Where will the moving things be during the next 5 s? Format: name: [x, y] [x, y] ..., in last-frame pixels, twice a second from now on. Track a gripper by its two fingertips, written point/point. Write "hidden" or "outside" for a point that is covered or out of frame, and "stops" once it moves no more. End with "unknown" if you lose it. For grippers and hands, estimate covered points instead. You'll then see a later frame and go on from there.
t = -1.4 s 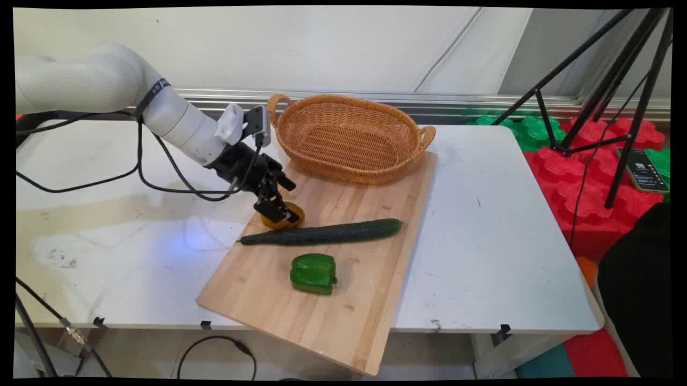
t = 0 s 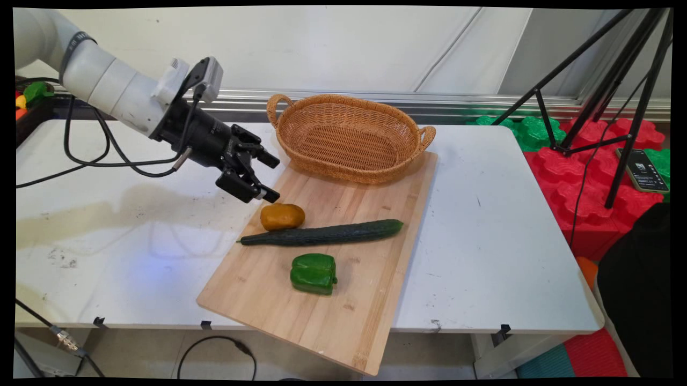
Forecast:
long dark green cucumber: [324, 233] [324, 233] [324, 233] [324, 233] [324, 233] [326, 230] [324, 224] [316, 214] [301, 192] [292, 155] [301, 117]
black two-finger gripper: [277, 198]/[278, 164] [297, 206]/[297, 170] [324, 222]/[323, 186] [332, 234]/[338, 200] [340, 241]/[345, 209] [346, 238]/[350, 216] [347, 231]/[351, 214] [336, 220]/[341, 202] [319, 197]/[325, 178] [308, 157]/[314, 139] [314, 121]/[320, 103]

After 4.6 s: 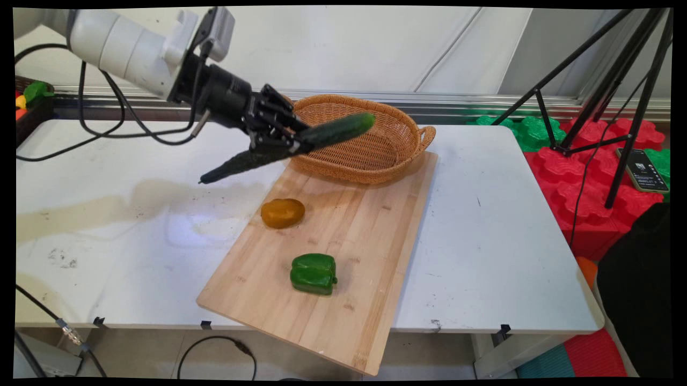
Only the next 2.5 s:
long dark green cucumber: [291, 146] [304, 112] [328, 101] [343, 109] [344, 123] [342, 130]
black two-finger gripper: [307, 148]/[312, 130] [317, 116]/[322, 98] [338, 108]/[346, 90] [353, 117]/[361, 99] [357, 131]/[365, 114] [355, 139]/[364, 122]

